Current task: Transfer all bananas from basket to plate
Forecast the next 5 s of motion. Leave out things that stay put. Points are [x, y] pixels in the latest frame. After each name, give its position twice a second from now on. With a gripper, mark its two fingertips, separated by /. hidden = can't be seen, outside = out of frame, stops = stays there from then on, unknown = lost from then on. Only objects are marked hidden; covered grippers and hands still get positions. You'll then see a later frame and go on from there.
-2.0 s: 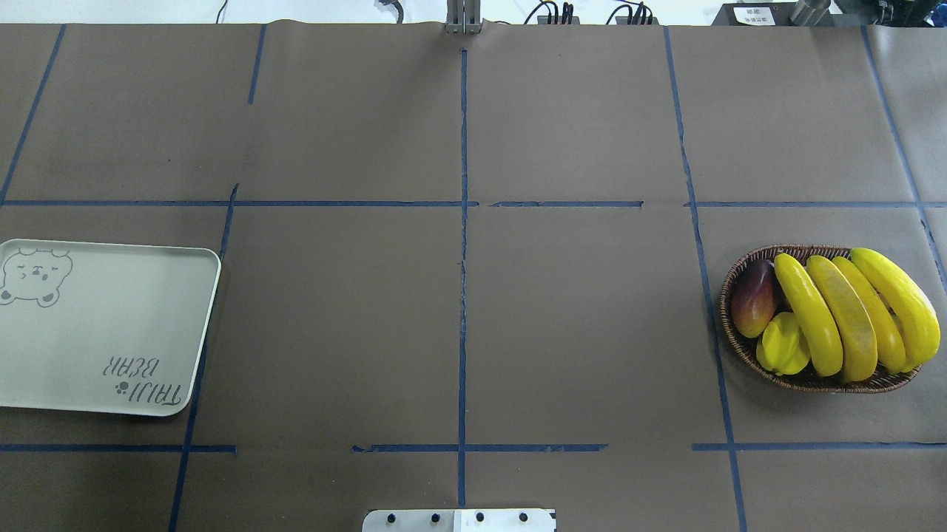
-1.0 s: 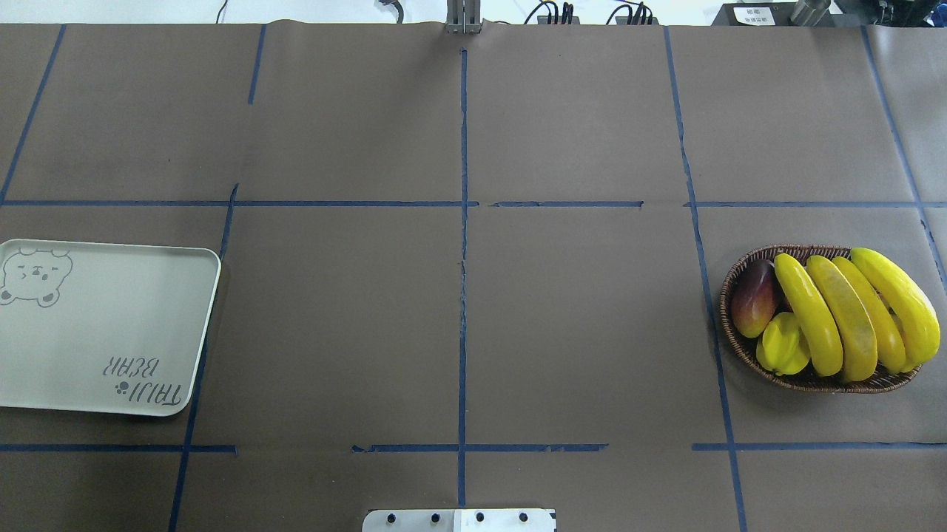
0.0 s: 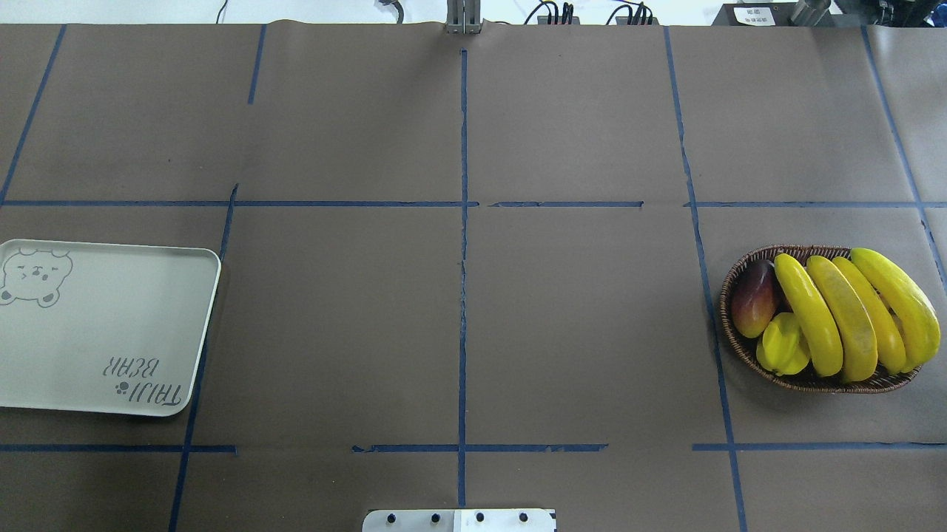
bright yellow banana: [906, 303] [906, 303] [906, 303] [906, 303] [908, 303] [911, 303] [929, 292] [904, 246] [764, 156] [539, 159] [476, 178]
robot's left gripper: outside outside outside outside outside outside outside outside outside [111, 143]/[158, 111] [243, 162]/[272, 108]
robot's right gripper: [945, 204]/outside [900, 208]/outside [887, 246]/[934, 247] [873, 268]/[919, 268] [864, 277]/[901, 276] [867, 278]/[884, 277] [891, 268]/[907, 269] [873, 213]/[888, 218] [685, 95]/[705, 106] [491, 118]/[512, 134] [465, 136]/[484, 153]

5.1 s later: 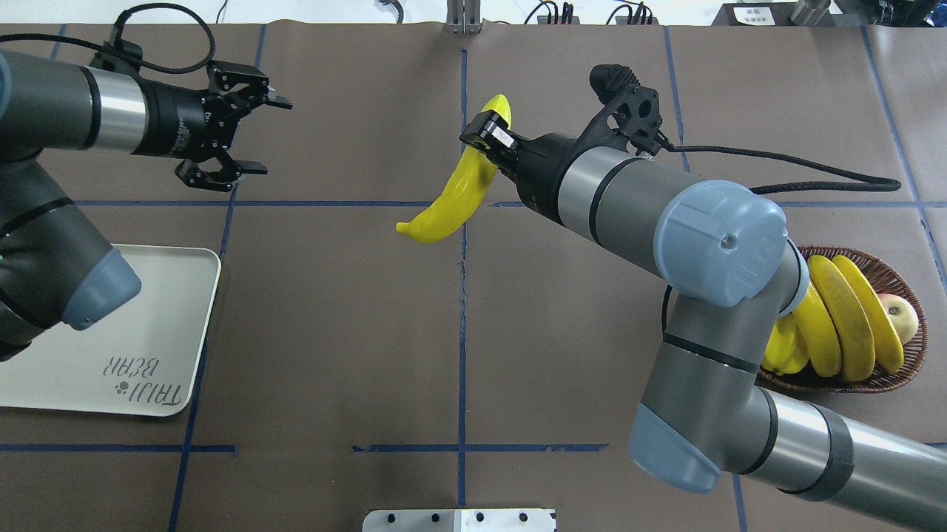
bright yellow banana: [465, 182] [471, 161] [470, 158] [467, 166] [463, 173] [460, 177] [444, 160] [366, 158] [249, 216] [100, 291] [6, 310]
robot's left gripper: [265, 167]/[288, 108] [334, 186]/[331, 113] [411, 227]/[405, 155] [424, 236]/[418, 163] [426, 240]/[421, 168] [432, 236]/[429, 200] [425, 228]/[421, 192] [341, 179]/[340, 147] [197, 238]/[210, 213] [46, 272]/[69, 261] outside
robot's right gripper: [466, 132]/[486, 149] [481, 108]/[499, 128] [481, 109]/[498, 129] [481, 114]/[498, 134] [470, 127]/[488, 146] [467, 126]/[487, 147] [457, 115]/[504, 163] [495, 128]/[548, 171] [576, 110]/[638, 140] [633, 138]/[703, 142] [680, 152]/[749, 150]

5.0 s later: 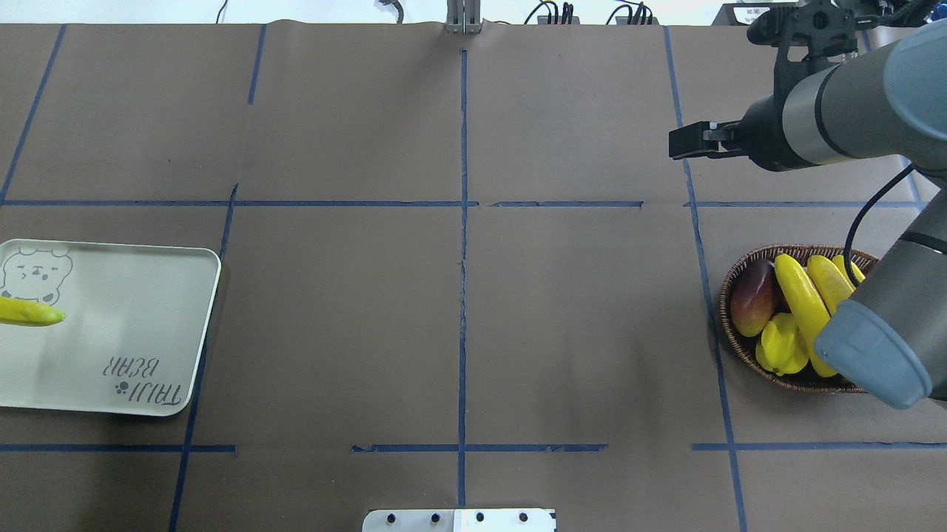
bright yellow banana: [6, 309] [3, 315] [12, 334] [9, 327] [2, 318] stops
robot's left gripper: outside outside outside outside outside/[34, 254] [15, 213]/[68, 201] [38, 173]/[96, 157] [45, 166]/[104, 148] stops
robot's right gripper: [678, 151]/[747, 150] [689, 153]/[758, 151] [691, 156]/[760, 154] [692, 161]/[761, 159] [731, 178]/[797, 170] [772, 204]/[835, 191] [817, 241]/[875, 230] [820, 227]/[873, 221] [814, 247]/[864, 244] [801, 274]/[849, 269] [805, 286]/[847, 282]

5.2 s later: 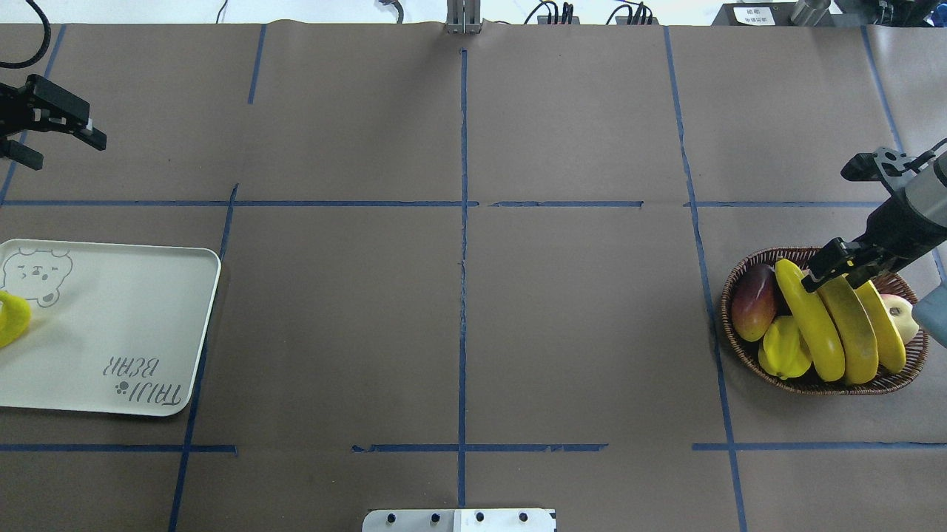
dark yellow banana: [848, 321] [847, 321] [845, 312] [846, 290] [768, 214] [685, 148] [566, 136] [517, 132] [500, 138] [489, 140] [473, 143]
robot's left gripper: [44, 162]/[102, 145] [44, 162]/[102, 144] [45, 162]/[105, 144] [46, 162]/[106, 144] [96, 163]/[156, 139] [156, 162]/[214, 127] [224, 173]/[276, 126] [306, 181]/[335, 117] [356, 191]/[365, 120] [383, 200]/[384, 131] [409, 222]/[412, 154]
robot's right gripper: [804, 288]/[844, 284] [806, 289]/[828, 287] [806, 278]/[827, 276] [817, 248]/[838, 248] [735, 163]/[759, 169] [646, 85]/[673, 94] [553, 76]/[578, 91] [518, 82]/[542, 101] [506, 96]/[530, 114] [491, 98]/[516, 116] [472, 104]/[501, 118]

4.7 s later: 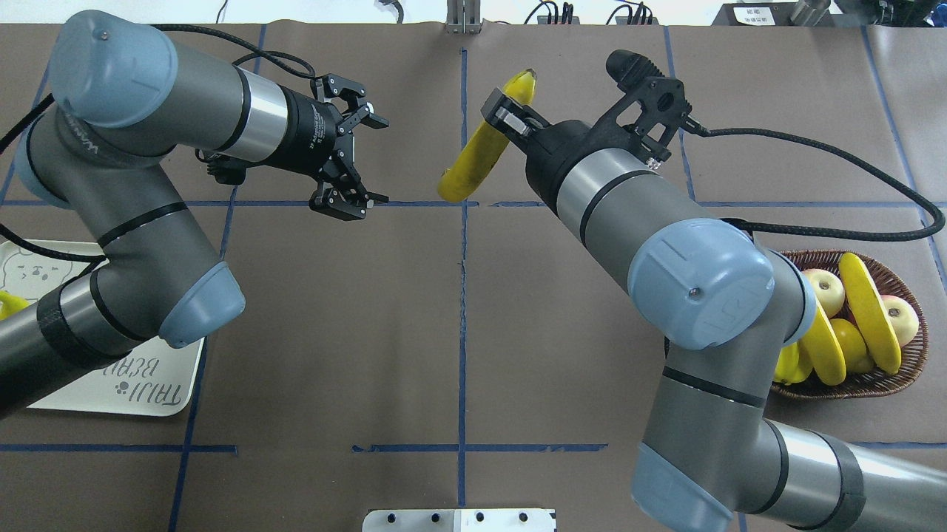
dark yellow banana: [485, 140] [468, 144] [460, 149] [453, 152] [454, 151] [452, 145] [396, 131] [285, 170] [228, 209] [124, 261] [82, 287]
robot's left gripper: [390, 204]/[391, 136] [419, 231]/[423, 162] [437, 236]/[441, 167] [440, 234]/[444, 167] [445, 216]/[447, 182] [443, 208]/[444, 178] [377, 171]/[381, 143] [279, 207]/[292, 182] [198, 242]/[216, 224] [98, 269]/[121, 258] [62, 283]/[87, 275]
robot's right gripper: [484, 101]/[511, 117] [468, 104]/[497, 118] [461, 110]/[490, 124] [453, 112]/[483, 126] [442, 108]/[479, 127] [429, 106]/[496, 137] [451, 117]/[520, 143] [484, 127]/[553, 148] [557, 122]/[628, 138] [604, 128]/[677, 137] [614, 137]/[686, 146]

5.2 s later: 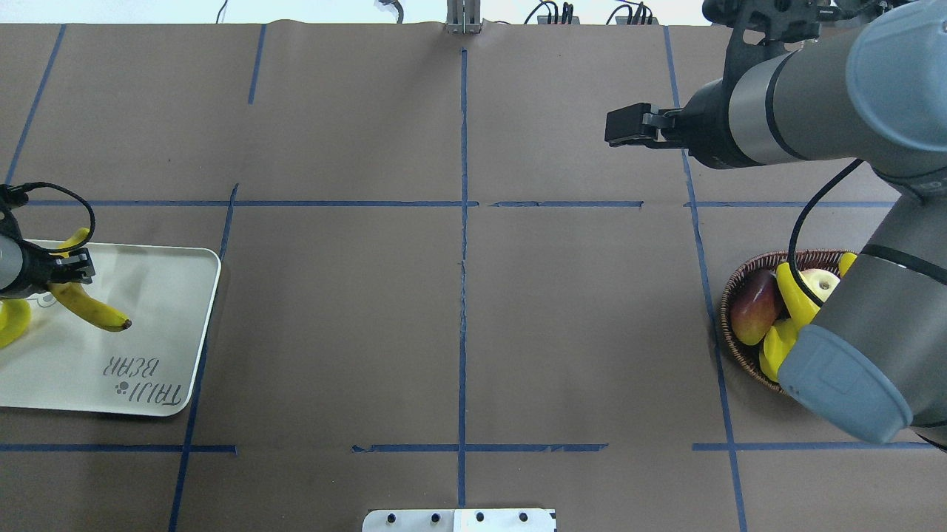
dark yellow banana: [80, 293] [67, 295] [54, 296] [42, 298] stops
robot's left gripper: [57, 286]/[83, 279] [43, 286]/[69, 281] [35, 285]/[61, 281] [20, 283]/[48, 280] [2, 271]/[66, 267] [7, 249]/[79, 245] [38, 232]/[110, 226] [46, 232]/[118, 225] [52, 229]/[123, 221] [58, 229]/[130, 221] [59, 228]/[131, 220]
robot's right gripper: [614, 139]/[686, 147] [613, 141]/[684, 150] [610, 144]/[681, 153] [608, 144]/[680, 153] [627, 143]/[698, 153] [700, 159]/[770, 159] [760, 198]/[826, 194] [762, 245]/[824, 242] [759, 275]/[819, 271] [767, 294]/[819, 291] [793, 299]/[821, 298]

